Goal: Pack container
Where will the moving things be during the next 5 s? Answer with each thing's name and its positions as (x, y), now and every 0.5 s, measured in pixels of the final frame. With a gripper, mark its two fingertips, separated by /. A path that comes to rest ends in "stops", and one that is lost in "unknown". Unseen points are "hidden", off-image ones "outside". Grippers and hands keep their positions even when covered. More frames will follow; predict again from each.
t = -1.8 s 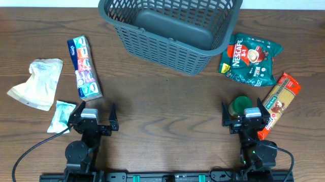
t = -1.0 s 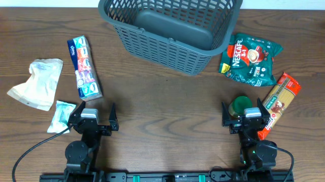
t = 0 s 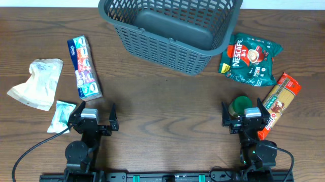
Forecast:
left gripper: (83, 102)/(114, 104) (84, 101)/(114, 103) (76, 86)/(108, 84) (72, 48)/(105, 47) (76, 42)/(99, 41) (80, 37)/(94, 35) (91, 30)/(101, 29) (108, 23)/(116, 24) (123, 18)/(131, 19) (126, 18)/(133, 19) (128, 17)/(135, 19)
right gripper: (223, 102)/(258, 99) (221, 102)/(256, 99) (230, 91)/(267, 89) (226, 65)/(259, 62) (229, 62)/(252, 59) (233, 58)/(245, 57) (225, 61)/(232, 60) (211, 68)/(217, 66) (200, 74)/(205, 72) (198, 77)/(203, 73) (197, 77)/(202, 74)

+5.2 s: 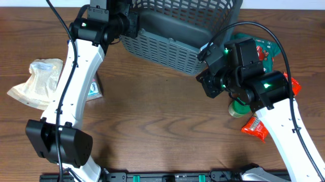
grey plastic basket: (171, 30) (171, 30) (170, 29) (168, 28) (166, 28) (163, 28) (161, 29) stops
left gripper: (128, 17)/(135, 18) (128, 17)/(135, 18) (128, 17)/(135, 18) (129, 22)/(136, 23) (129, 26)/(136, 28) (129, 30)/(137, 32) (129, 34)/(137, 36) (83, 45)/(90, 58) (67, 49)/(75, 64) (67, 51)/(74, 66) (67, 52)/(74, 67)
right gripper: (197, 77)/(202, 74) (198, 67)/(203, 64) (196, 62)/(201, 59) (201, 57)/(206, 54) (203, 57)/(208, 54) (203, 62)/(209, 59) (202, 67)/(209, 64) (256, 64)/(265, 50) (272, 64)/(274, 50) (264, 69)/(263, 57) (257, 72)/(259, 57)

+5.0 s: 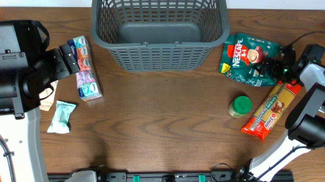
green Nescafe bag: (250, 60) (249, 58) (241, 59) (280, 33) (250, 0) (213, 10) (175, 19) (175, 30) (175, 33) stops
right gripper: (257, 72)/(259, 57) (253, 67)/(255, 61) (244, 66)/(246, 63) (278, 40)/(280, 35) (260, 10)/(262, 5) (223, 16)/(225, 11) (187, 22)/(189, 18) (182, 29)/(189, 18) (243, 43)/(239, 22) (253, 66)/(257, 60) (246, 89)/(263, 105)

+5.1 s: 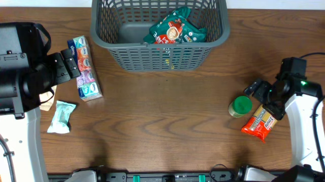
green-lidded jar: (240, 107) (240, 107) (240, 107) (240, 107) (240, 104) (231, 92) (206, 62) (180, 32) (158, 17) (143, 32) (129, 44)
right gripper: (245, 93)/(264, 111) (238, 93)/(259, 112) (233, 96)/(254, 114) (227, 98)/(250, 115) (228, 98)/(247, 111) (223, 87)/(237, 98) (199, 57)/(209, 70) (175, 27)/(182, 42) (160, 7)/(166, 23) (162, 10)/(172, 24) (169, 16)/(183, 29)

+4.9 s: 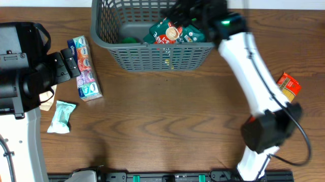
orange spaghetti packet: (271, 107) (271, 107) (271, 107) (271, 107) (271, 107) (274, 105) (274, 67) hidden (155, 7) (158, 18) (160, 35)
right gripper: (164, 12)/(177, 24) (204, 41)/(222, 57) (244, 69)/(267, 89) (269, 92)/(294, 116) (263, 99)/(284, 123) (268, 103)/(279, 115) (269, 70)/(278, 78) (219, 22)/(227, 29) (171, 4)/(174, 14) (167, 14)/(164, 24) (169, 30)/(165, 40)

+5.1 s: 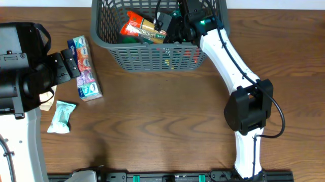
multicoloured tissue multipack: (85, 68) (85, 68) (85, 68) (85, 68) (85, 68) (85, 68) (82, 65) (77, 57) (71, 49) (51, 19) hidden
left gripper: (67, 57)/(75, 72) (67, 57)/(75, 72) (67, 57)/(75, 72) (63, 51)/(79, 58) (61, 51)/(89, 44) (68, 66)/(97, 59) (69, 68)/(96, 62) (65, 62)/(89, 57) (61, 57)/(81, 52) (51, 26)/(73, 21) (109, 4)/(127, 10)
right gripper: (169, 33)/(166, 43) (168, 37)/(164, 48) (200, 19)/(199, 34) (252, 10)/(257, 22) (263, 25)/(264, 36) (262, 27)/(263, 38) (262, 28)/(263, 39) (262, 29)/(263, 40) stops

